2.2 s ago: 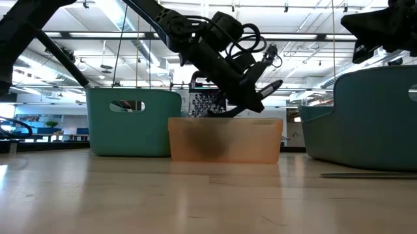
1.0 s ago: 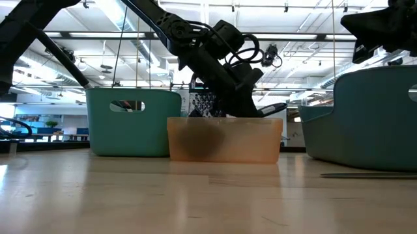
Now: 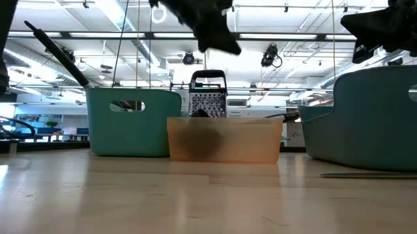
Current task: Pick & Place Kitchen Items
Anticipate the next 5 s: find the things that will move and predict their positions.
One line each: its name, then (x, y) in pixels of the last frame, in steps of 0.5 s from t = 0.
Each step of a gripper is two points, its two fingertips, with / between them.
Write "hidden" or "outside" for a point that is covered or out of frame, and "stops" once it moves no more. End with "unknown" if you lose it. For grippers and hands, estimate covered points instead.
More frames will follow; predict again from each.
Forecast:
gray-blue plastic bin: (378, 120) (378, 120) (378, 120) (379, 120) (382, 121) (385, 121) (387, 122) (387, 122) (384, 122) (379, 124) (379, 124)
robot's left gripper: (241, 52)/(242, 51) (236, 8)/(236, 8) (164, 12)/(164, 12) (156, 19)/(155, 18) (155, 19)/(154, 18) (155, 19)/(154, 18) (153, 17)/(152, 15) stops
robot's right gripper: (343, 18)/(342, 20) (344, 16)/(342, 18) (342, 13)/(340, 14) outside outside outside (397, 111)/(396, 111) outside outside outside outside

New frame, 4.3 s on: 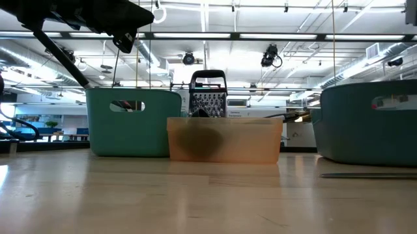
silver table knife: (410, 175) (410, 175) (410, 175) (410, 175) (411, 176) (412, 176) (403, 180) (363, 185) (321, 182) (308, 179) (308, 179)
robot's left gripper: (153, 17)/(152, 15) (153, 17)/(152, 15) (152, 15)/(151, 13) (152, 15)/(151, 13) (152, 15)/(151, 13) (152, 15)/(151, 14) (152, 15)/(151, 13) (152, 15)/(151, 13) (149, 12)/(148, 11) (142, 16)/(141, 14) (192, 74)/(191, 73)
robot's right gripper: outside outside outside outside outside outside outside (368, 188)/(360, 188) (285, 156)/(283, 157) (298, 96)/(294, 97) outside

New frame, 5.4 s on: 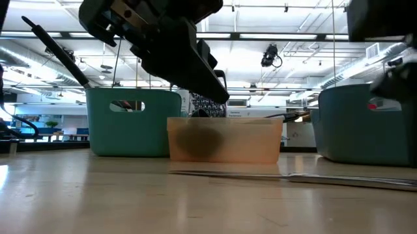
silver table knife: (308, 179) (308, 179) (306, 178) (302, 178) (292, 178) (271, 178) (260, 178) (263, 178) (274, 179) stops
robot's left gripper: (227, 97)/(226, 96) (226, 97)/(225, 96) (226, 97)/(225, 97) (221, 101)/(218, 98) (224, 139)/(207, 136) (219, 176)/(200, 181) (215, 182)/(196, 188) (204, 189)/(187, 197) stops
robot's right gripper: outside outside/(385, 176) (412, 218)/(383, 205) (408, 218)/(393, 212) (394, 216)/(380, 210) (348, 201)/(341, 198) (337, 198)/(334, 197) (333, 189)/(328, 188) (336, 150)/(318, 157) (368, 205)/(346, 198) (361, 227)/(357, 225)

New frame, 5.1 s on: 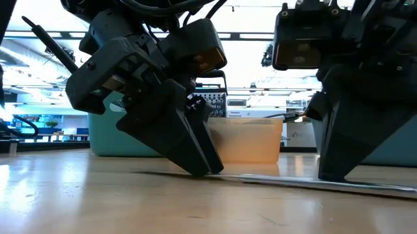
silver table knife: (277, 181) (277, 181) (277, 180) (278, 180) (283, 180) (295, 179) (302, 179) (303, 180) (304, 180) (293, 180) (282, 181)
robot's left gripper: (205, 189)/(188, 197) (201, 192)/(181, 199) (180, 201)/(157, 212) (172, 204)/(168, 206) (171, 205)/(171, 205) (195, 197)/(195, 197) (212, 187)/(212, 188) (223, 180)/(223, 180) (232, 163)/(232, 164) (211, 176)/(210, 176) (188, 189)/(187, 189)
robot's right gripper: (358, 226)/(356, 225) (354, 226)/(353, 225) (333, 218)/(333, 217) (326, 212)/(325, 212) (325, 176)/(321, 176) outside/(393, 144) outside/(386, 153) (374, 103)/(370, 105) outside outside outside

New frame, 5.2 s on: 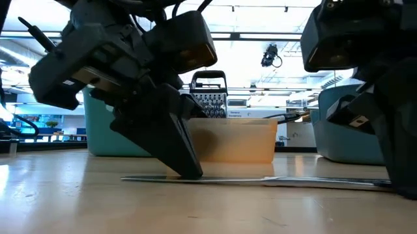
robot's left gripper: (180, 192)/(180, 192) (181, 180)/(178, 182) (190, 138)/(187, 138) (190, 138)/(188, 138) (187, 139)/(185, 139) (186, 140)/(183, 140) (193, 139)/(182, 137) (183, 163)/(157, 163) (180, 179)/(153, 185) (181, 197)/(161, 210) (184, 200)/(165, 213)
robot's right gripper: (405, 199)/(402, 199) (391, 180)/(384, 180) (390, 135)/(358, 137) outside/(369, 185) outside/(381, 201) outside/(398, 219) (401, 210)/(380, 201) (390, 197)/(373, 190) (386, 195)/(370, 190) (389, 189)/(373, 186) (376, 180)/(372, 179)

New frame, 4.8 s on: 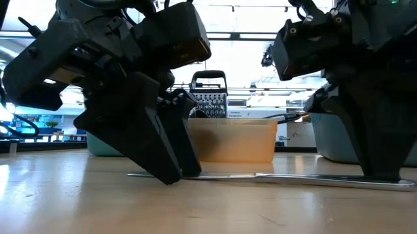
silver table knife: (272, 178) (273, 178) (276, 177) (276, 177) (276, 177) (275, 177) (273, 177) (270, 177) (267, 177) (262, 176) (256, 175)
robot's left gripper: (184, 199)/(164, 214) (189, 207)/(182, 214) (188, 213)/(188, 214) (188, 214)/(187, 215) (189, 214)/(188, 215) (191, 214)/(191, 215) (192, 215)/(192, 215) (170, 175)/(159, 177) (138, 184)/(110, 191) (127, 189)/(96, 194) (118, 163)/(82, 160)
robot's right gripper: (383, 180)/(373, 180) (374, 179)/(371, 179) (364, 176)/(360, 176) outside outside/(399, 166) outside/(394, 190) (403, 212)/(387, 207) (408, 215)/(390, 209) (415, 216)/(396, 211) (408, 214)/(393, 211) (404, 213)/(389, 211)

